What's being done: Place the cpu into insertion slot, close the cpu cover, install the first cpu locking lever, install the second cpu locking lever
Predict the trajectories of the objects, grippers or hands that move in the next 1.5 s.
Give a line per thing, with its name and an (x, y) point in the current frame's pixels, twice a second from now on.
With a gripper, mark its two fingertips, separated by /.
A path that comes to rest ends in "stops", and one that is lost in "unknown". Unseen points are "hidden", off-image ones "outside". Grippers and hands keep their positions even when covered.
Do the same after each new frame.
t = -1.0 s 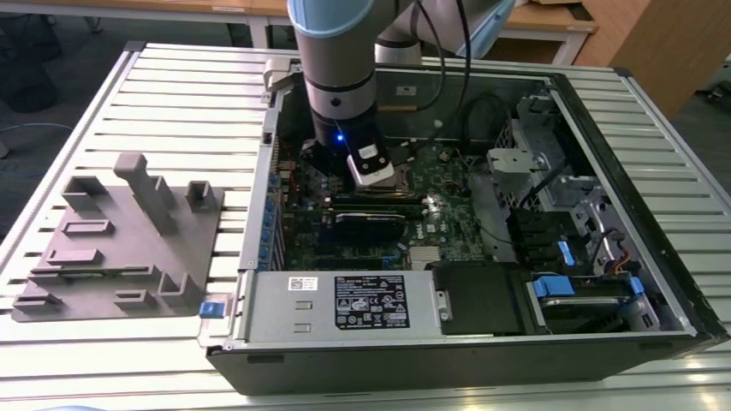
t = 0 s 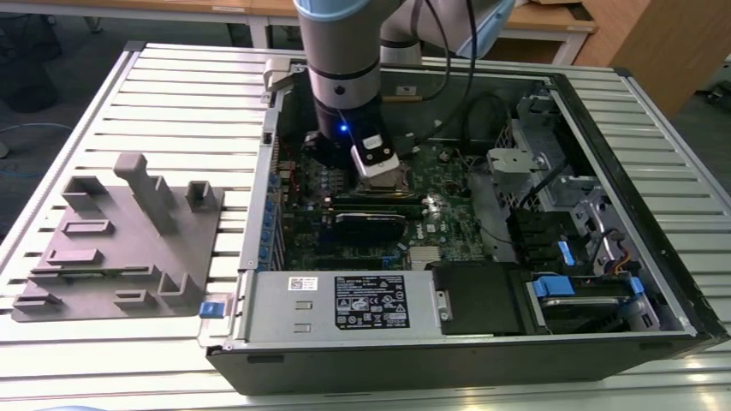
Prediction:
cpu chip: (352, 182) (366, 181) (375, 178) (383, 175)
gripper: (356, 186)/(356, 186) (367, 185)/(367, 185) (379, 184)/(378, 184) (384, 180)/(384, 180)

